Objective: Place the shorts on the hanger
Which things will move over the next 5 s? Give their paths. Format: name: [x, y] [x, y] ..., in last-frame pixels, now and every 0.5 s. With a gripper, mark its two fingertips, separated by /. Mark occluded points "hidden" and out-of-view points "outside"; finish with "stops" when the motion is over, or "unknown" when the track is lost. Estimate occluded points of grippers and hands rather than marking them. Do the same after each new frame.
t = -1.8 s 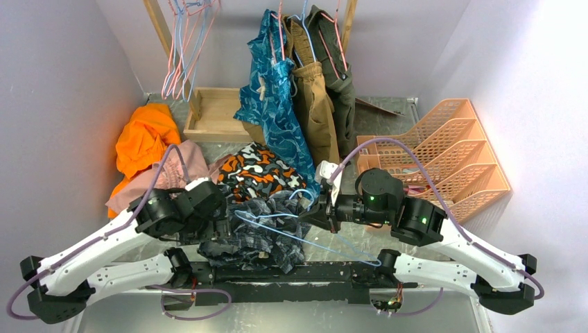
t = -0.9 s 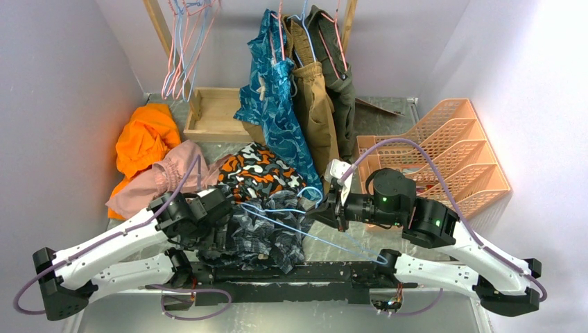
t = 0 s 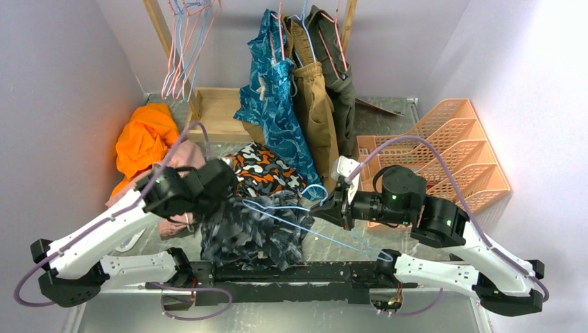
light blue wire hanger: [312, 224] [301, 214] [290, 205] [282, 191] [287, 184] [293, 179] [315, 188] [331, 198] [328, 200] [325, 204] [314, 213]
dark grey patterned shorts: [253, 229] [252, 221] [251, 213] [252, 199] [255, 192] [259, 187] [271, 190] [282, 193] [280, 198] [279, 204] [279, 216]
robot's left gripper: [222, 222]/[223, 222] [239, 193]/[239, 194] [259, 182]/[259, 182] [287, 157]/[287, 157] [294, 144]/[298, 146] [288, 136]/[299, 147] [229, 129]/[234, 155] [233, 144]/[251, 162] [248, 155]/[264, 168] [227, 133]/[241, 167] [296, 165]/[294, 202]
robot's right gripper: [310, 210]/[310, 210] [311, 209]/[311, 208] [286, 201]/[286, 201] [271, 167]/[271, 166] [282, 155]/[282, 154] [290, 155]/[291, 155] [317, 165]/[317, 165] [331, 180]/[331, 180] [324, 182]/[324, 182] [316, 187]/[316, 186] [307, 198]/[307, 198]

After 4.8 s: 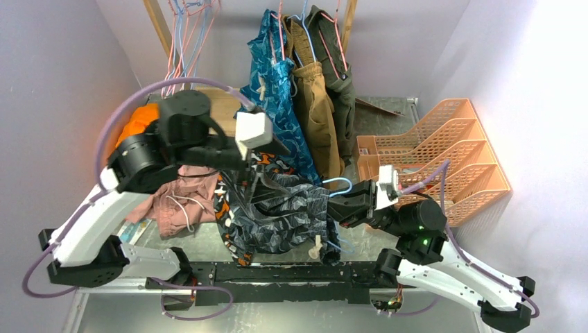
light blue wire hanger: [317, 212] [309, 215] [308, 216] [304, 216] [304, 215] [300, 213] [278, 194] [244, 171] [223, 147] [229, 138] [231, 139]
dark grey patterned shorts: [279, 214] [277, 221] [277, 221] [274, 221] [271, 222] [265, 225] [257, 220] [240, 210] [234, 201] [240, 197] [242, 197]
robot's left gripper: [290, 156]/[290, 194] [304, 191]/[296, 227] [298, 186]/[293, 224] [292, 194]/[290, 225] [290, 213]/[289, 214] [282, 214]/[282, 214] [269, 202]/[269, 203] [215, 178]/[215, 178] [209, 162]/[209, 162] [220, 155]/[220, 155] [222, 156]/[222, 156]
robot's right gripper: [309, 195]/[309, 195] [303, 201]/[303, 201] [303, 202]/[303, 201] [299, 203]/[299, 203] [297, 205]/[297, 205] [302, 207]/[303, 195] [320, 196]/[327, 174] [338, 179]/[349, 169] [291, 211]/[303, 197] [277, 208]/[292, 195] [289, 195]/[289, 195]

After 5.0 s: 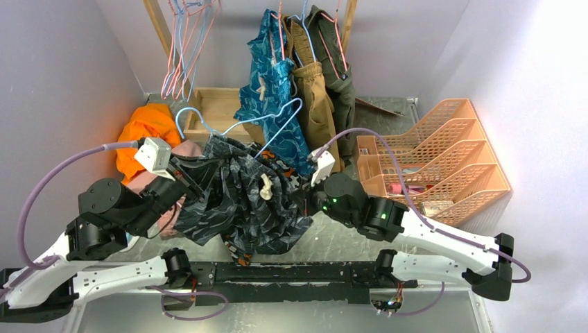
light blue wire hanger: [231, 139] [235, 156] [253, 181] [261, 187] [262, 193] [263, 184] [266, 178] [263, 180] [259, 186] [257, 192] [261, 206]
dark grey patterned shorts: [243, 197] [240, 203] [247, 211] [252, 212] [252, 212] [252, 212] [254, 211] [255, 208] [259, 212] [260, 208] [269, 220]
robot's left gripper: [223, 156]/[223, 156] [210, 173]/[210, 173] [232, 195]/[232, 195] [234, 198]/[234, 198] [238, 206]/[238, 206] [227, 190]/[227, 190] [241, 187]/[241, 187] [254, 190]/[254, 190] [258, 197]/[258, 197] [254, 196]/[254, 196] [251, 216]/[251, 216]
robot's right gripper: [290, 194]/[290, 194] [313, 169]/[313, 169] [327, 163]/[327, 163] [336, 166]/[336, 166] [338, 162]/[338, 162] [339, 165]/[339, 165] [310, 173]/[310, 173] [279, 152]/[279, 152] [264, 178]/[272, 172] [272, 195]/[286, 170] [272, 206]/[275, 174]

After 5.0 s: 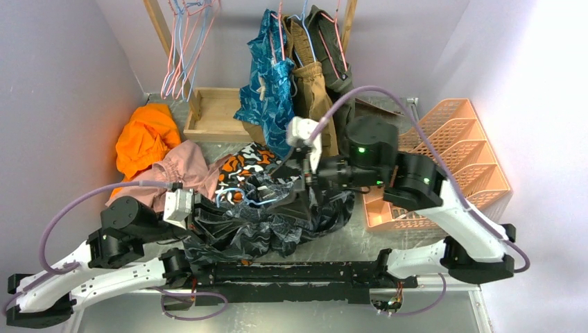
light blue wire hanger: [261, 207] [258, 211] [252, 192] [247, 183] [241, 168] [246, 162] [248, 163] [258, 161] [267, 167] [264, 185] [272, 210]
dark grey patterned shorts: [270, 221] [275, 221] [278, 200] [278, 203] [268, 189] [264, 187] [264, 187] [269, 192] [276, 197] [276, 205] [289, 229]
robot's left gripper: [252, 217]/[252, 217] [257, 218]/[257, 219] [243, 205]/[243, 205] [205, 196]/[205, 196] [234, 186]/[234, 186] [242, 180]/[242, 180] [244, 180]/[244, 180] [255, 178]/[255, 178] [263, 177]/[263, 177] [257, 193]/[257, 193] [268, 217]/[268, 217]
robot's right gripper: [268, 209]/[271, 177] [266, 198]/[270, 163] [326, 159]/[343, 132] [311, 155]/[328, 132] [309, 144]/[328, 125] [281, 159]/[300, 144] [282, 151]/[292, 144] [282, 139]/[282, 139] [256, 199]/[256, 199] [290, 210]/[293, 181] [260, 211]/[266, 184]

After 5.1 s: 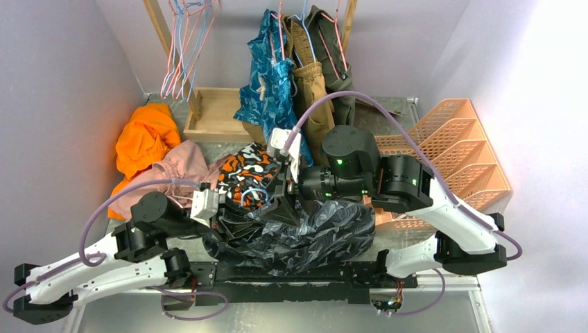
light blue wire hanger: [275, 217] [279, 221] [284, 218] [290, 211] [295, 201] [293, 207] [290, 215] [283, 214] [278, 210] [284, 203] [288, 189]
robot's left gripper: [270, 220]/[271, 220] [275, 224]/[275, 224] [269, 212]/[270, 223] [238, 201]/[238, 201] [189, 163]/[200, 193] [267, 171]/[268, 209] [292, 190]/[286, 223] [292, 214]/[292, 214] [274, 207]/[274, 207] [280, 206]/[280, 206] [251, 171]/[251, 220]
robot's right gripper: [261, 215]/[265, 190] [268, 210]/[269, 204] [272, 205]/[272, 205] [288, 197]/[288, 196] [305, 186]/[305, 186] [300, 197]/[300, 196] [298, 202]/[298, 201] [289, 200]/[289, 200] [293, 210]/[297, 187] [278, 203]/[279, 198] [295, 184]/[295, 184]

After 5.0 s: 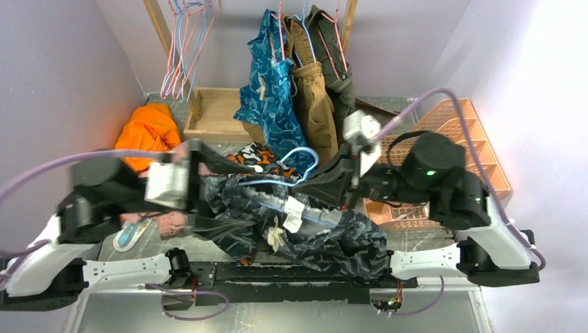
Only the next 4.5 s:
light blue wire hanger: [288, 189] [289, 171] [297, 175] [298, 179] [292, 184] [286, 188] [301, 161] [292, 166] [288, 168] [285, 169]
dark grey patterned shorts: [294, 227] [272, 208] [289, 215] [296, 220] [294, 225] [293, 231] [294, 210] [288, 214] stops
robot's left gripper: [253, 172]/[253, 220] [117, 164]/[120, 235] [165, 166]/[168, 225] [157, 166]/[160, 225] [168, 160]/[174, 215] [249, 173]/[253, 212] [229, 179]/[243, 195] [219, 172]/[234, 168] [242, 172]/[266, 166] [244, 166]/[260, 161]
robot's right gripper: [294, 185]/[294, 185] [320, 150]/[320, 149] [303, 170]/[303, 170] [318, 163]/[318, 163] [302, 171]/[302, 171] [290, 181]/[290, 181] [309, 150]/[309, 150] [296, 156]/[296, 155] [292, 155]/[292, 155] [287, 161]/[287, 161]

